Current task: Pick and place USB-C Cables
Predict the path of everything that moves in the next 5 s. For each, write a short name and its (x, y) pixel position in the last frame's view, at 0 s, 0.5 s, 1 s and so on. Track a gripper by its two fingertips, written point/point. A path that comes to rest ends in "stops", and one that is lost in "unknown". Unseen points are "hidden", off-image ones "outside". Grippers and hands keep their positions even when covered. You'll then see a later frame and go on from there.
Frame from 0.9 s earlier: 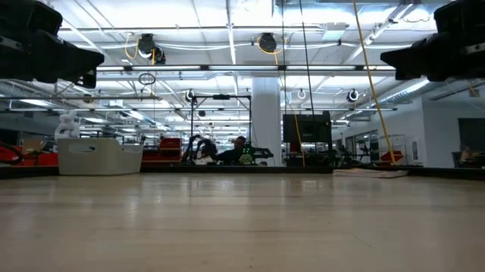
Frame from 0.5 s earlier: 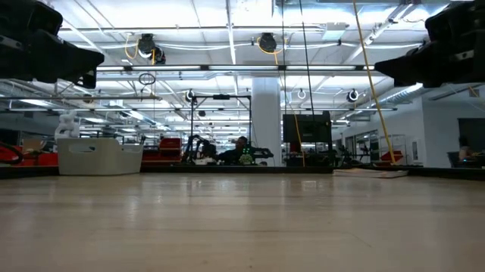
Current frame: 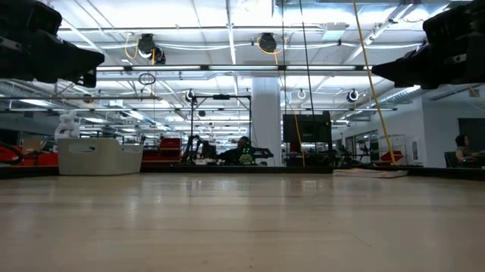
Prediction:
robot's left gripper: (100, 57)/(100, 57) (95, 49)/(95, 49) (102, 50)/(102, 50) (107, 61)/(107, 61) stops

